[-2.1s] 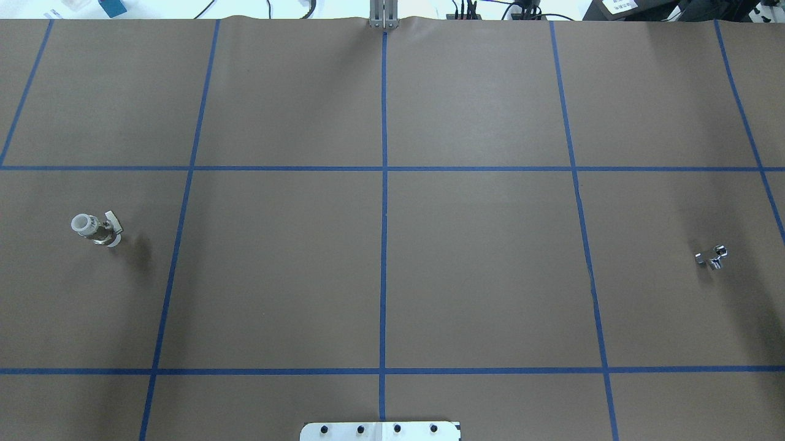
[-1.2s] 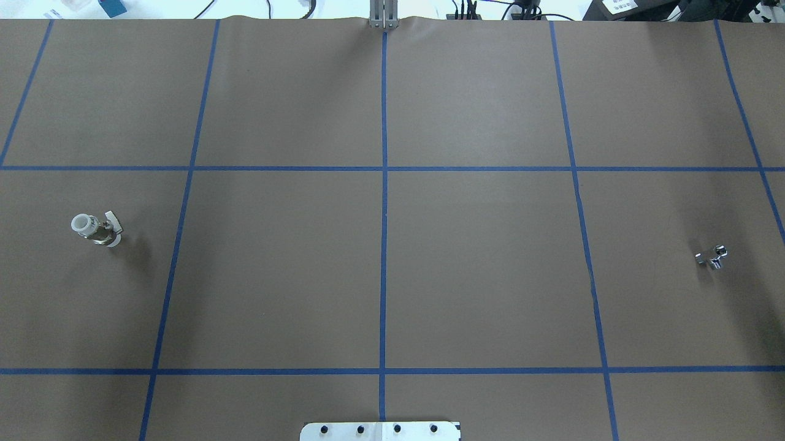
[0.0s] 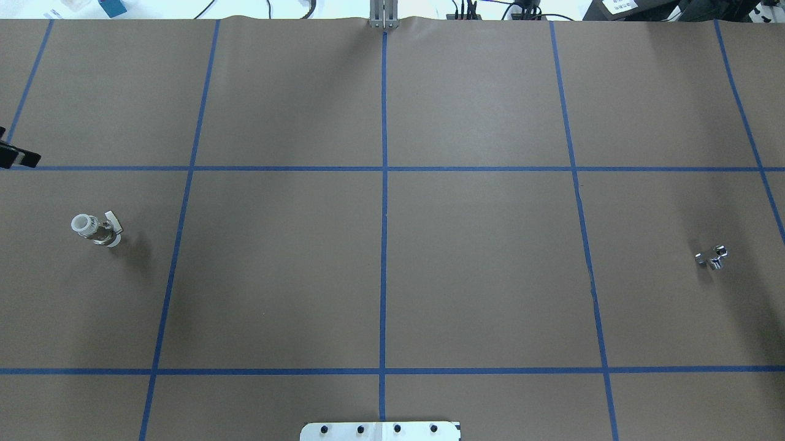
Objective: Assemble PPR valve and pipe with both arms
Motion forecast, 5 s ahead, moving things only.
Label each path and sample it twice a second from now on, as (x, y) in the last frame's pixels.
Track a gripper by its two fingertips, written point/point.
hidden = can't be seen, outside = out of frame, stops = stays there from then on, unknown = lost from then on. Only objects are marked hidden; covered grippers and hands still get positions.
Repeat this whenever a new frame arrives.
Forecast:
white PPR valve: (98, 229) (98, 229) (98, 229) (98, 229) (98, 229) (105, 227) (113, 225) (171, 224) (255, 224) (340, 224) (385, 225)
robot's left gripper: (3, 136)/(35, 161) (45, 185)/(77, 212) (61, 209)/(93, 237) (68, 219)/(99, 247) (81, 216)/(111, 243) (89, 221)/(110, 240) (99, 221)/(115, 235) (142, 200)/(161, 207) (237, 194)/(260, 196) (336, 222)/(360, 221) (376, 226)/(399, 224)

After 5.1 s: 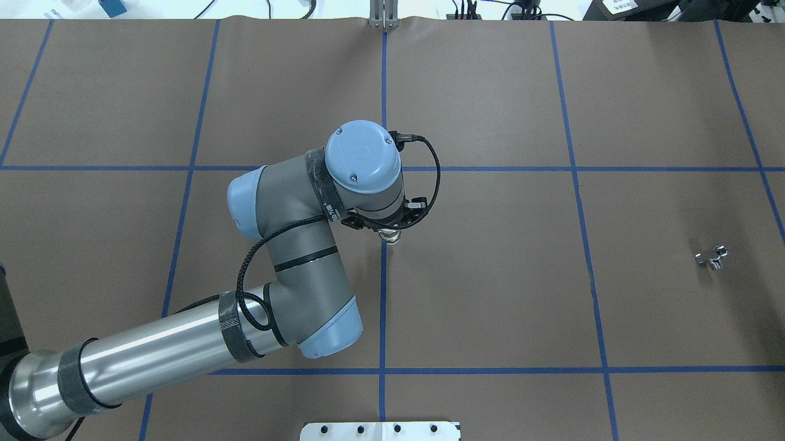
robot's left gripper: (377, 227)/(400, 225) (374, 229)/(397, 227) (372, 229)/(395, 229) (364, 224)/(406, 225) (336, 196)/(386, 202) (186, 159)/(232, 185) (71, 124)/(115, 157) (4, 116)/(54, 147) stops
robot's right gripper: outside outside outside outside outside outside (772, 221)/outside (721, 234)/(765, 230) (691, 245)/(733, 243) (687, 253)/(720, 251) (692, 254)/(707, 253)

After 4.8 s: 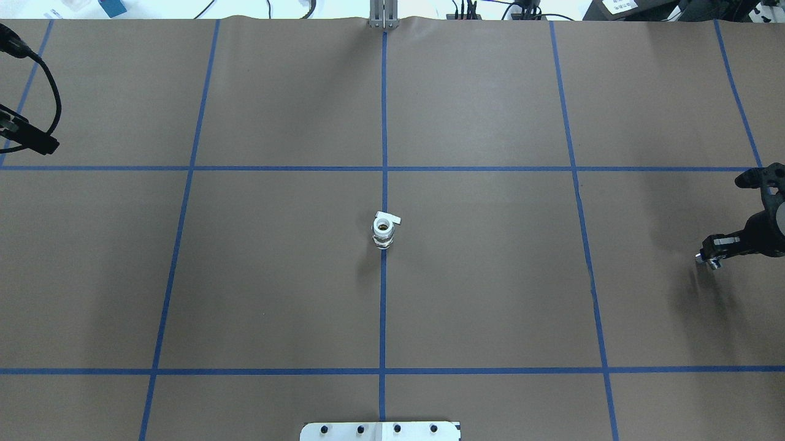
chrome pipe fitting: (711, 257) (700, 249) (658, 217) (563, 183) (454, 193) (389, 197) (375, 204) (376, 210) stops
robot's left gripper: (1, 116)/(52, 147) outside/(50, 152) outside outside outside stops
robot's right gripper: (689, 254)/(713, 252) (688, 250)/(700, 249) (647, 214)/(660, 214) (546, 169)/(560, 172) (444, 186)/(459, 191) (375, 189)/(389, 194) (367, 199)/(381, 205) (370, 208)/(384, 213) stops

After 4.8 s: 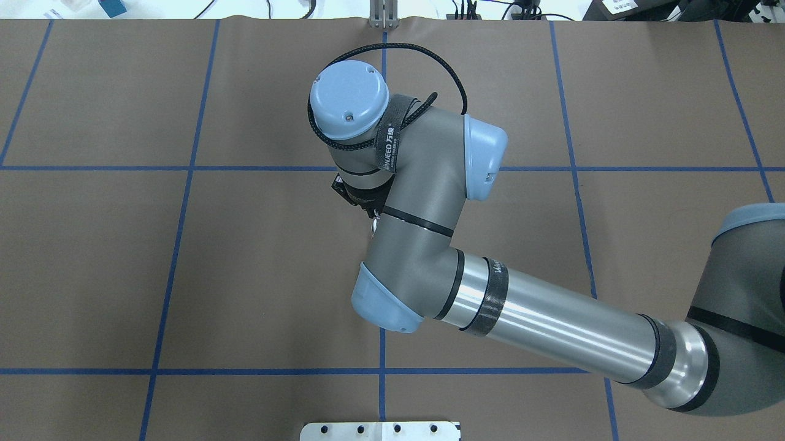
robot's right gripper: (371, 214)/(385, 219) (372, 212)/(385, 217) (374, 215)/(388, 220) (373, 217)/(386, 222) (373, 217)/(386, 222) (373, 217)/(386, 222) (369, 216)/(389, 223) (363, 213)/(395, 224) (359, 204)/(399, 217) (389, 150)/(439, 168) (534, 95)/(588, 102)

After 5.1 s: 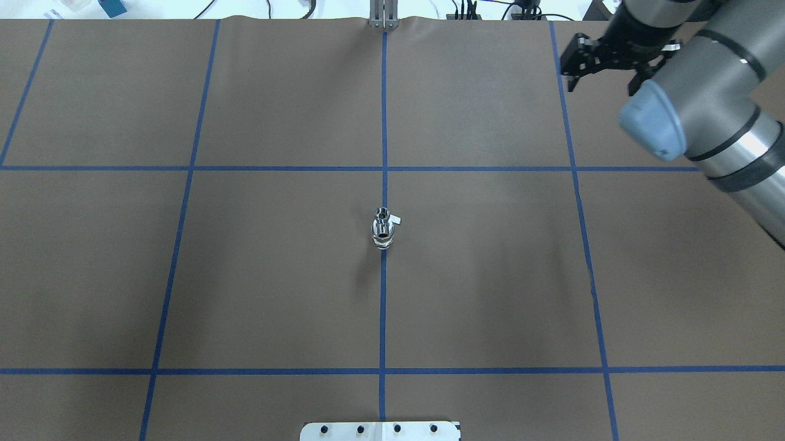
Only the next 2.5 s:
robot's right gripper: (571, 90)/(626, 94) (763, 121)/outside outside outside outside outside

